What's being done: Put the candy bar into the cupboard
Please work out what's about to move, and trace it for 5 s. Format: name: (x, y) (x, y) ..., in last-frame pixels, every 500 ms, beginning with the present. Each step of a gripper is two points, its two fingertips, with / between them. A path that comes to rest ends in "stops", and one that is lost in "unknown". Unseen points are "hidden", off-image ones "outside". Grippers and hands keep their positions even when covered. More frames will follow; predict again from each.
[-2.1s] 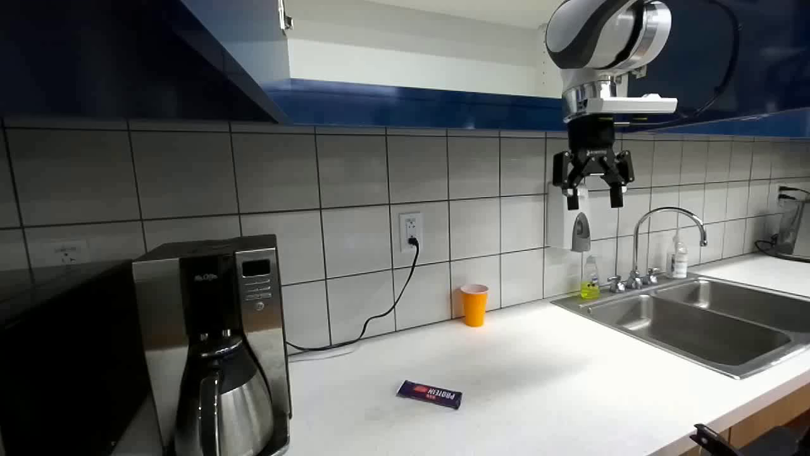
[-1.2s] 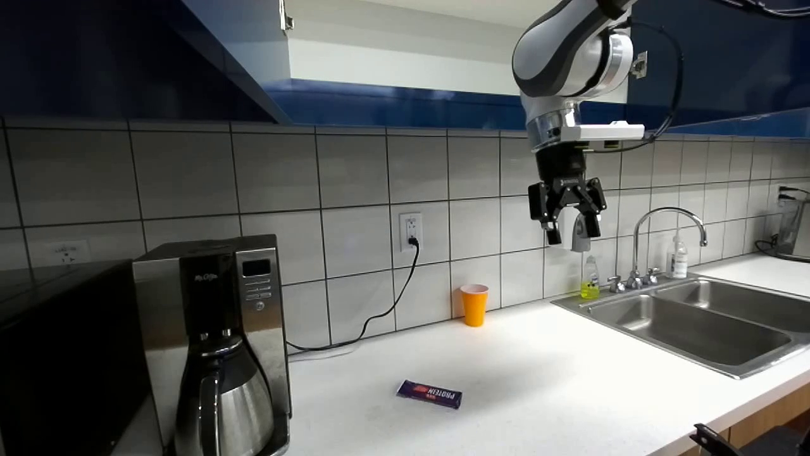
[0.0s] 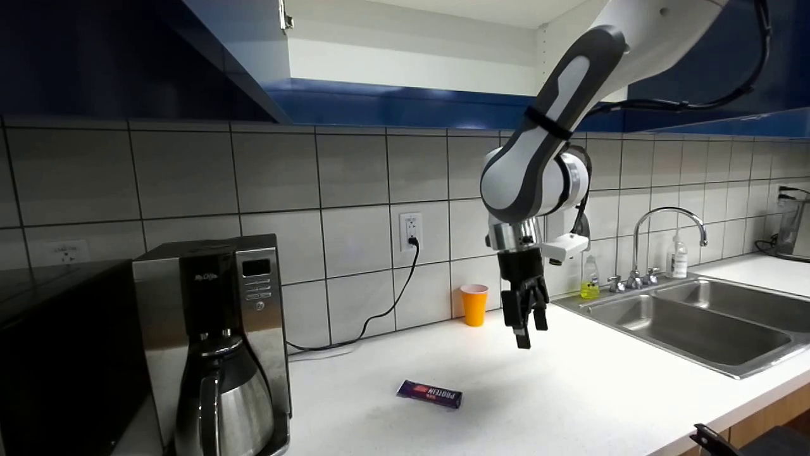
gripper: (540, 330)/(527, 347) (522, 361)/(511, 381) (498, 366)/(488, 387) (493, 365)/(483, 386) (490, 362)/(478, 382) (475, 366)/(462, 387) (468, 371)/(454, 392) (467, 372)/(454, 394) (459, 373)/(446, 395) (450, 378)/(438, 402) (448, 379)/(437, 403)

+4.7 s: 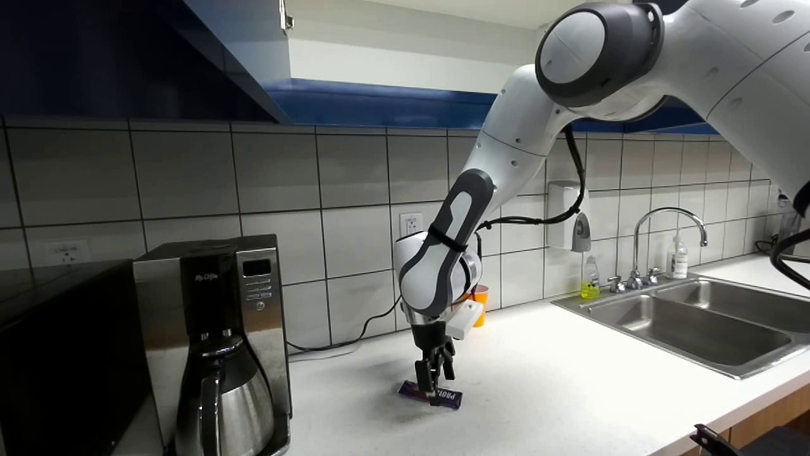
purple protein candy bar: (430, 394) (430, 394) (430, 394) (430, 394) (432, 391) (438, 380) (444, 369) (455, 352) (472, 328) (489, 303) (492, 253)
gripper: (449, 379)/(437, 403) (447, 379)/(436, 404) (447, 383)/(436, 405) (444, 392)/(439, 403) (444, 392)/(439, 403) (446, 383)/(442, 393) (454, 372)/(447, 381) (469, 364)/(459, 372) (498, 356)/(487, 364) (505, 313)/(493, 320) (506, 262)/(493, 267)

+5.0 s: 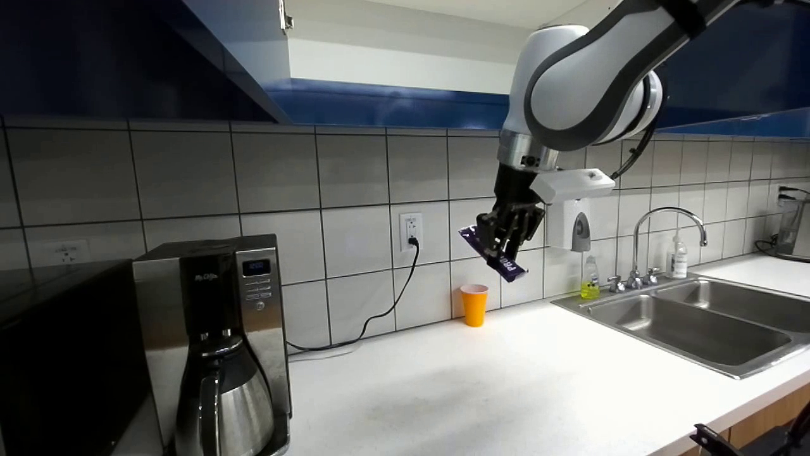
purple protein candy bar: (492, 253) (486, 214) (483, 167) (481, 119) (477, 75) (471, 58) (468, 54) (464, 62) (459, 74) (458, 83) (462, 87)
gripper: (506, 262)/(493, 267) (501, 224)/(487, 228) (492, 174)/(477, 177) (488, 128)/(473, 129) (490, 87)/(474, 87) (484, 68)/(467, 68) (481, 63)/(464, 61) (477, 69)/(461, 68) (469, 82)/(453, 83) (468, 86)/(453, 86) (479, 85)/(447, 87)

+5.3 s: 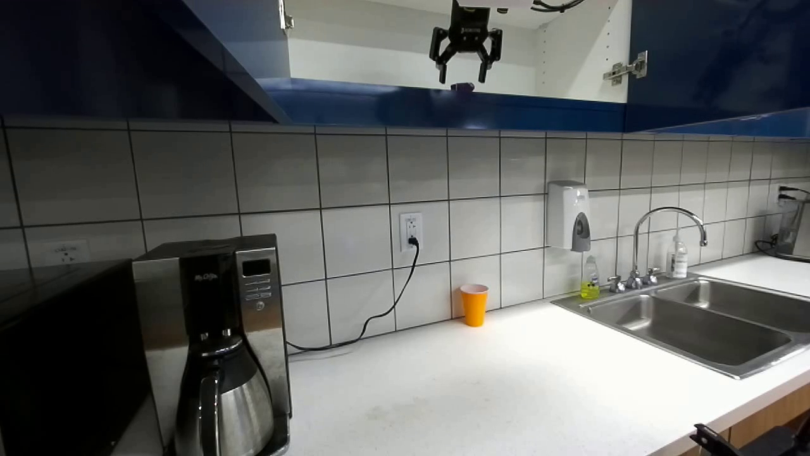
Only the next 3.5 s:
gripper: (480, 82)/(445, 83) (482, 71)/(445, 72) (494, 57)/(456, 57) (510, 72)/(472, 74) (524, 137)/(487, 137) (559, 215)/(520, 219) (578, 259)/(539, 267) (578, 261)/(540, 269)

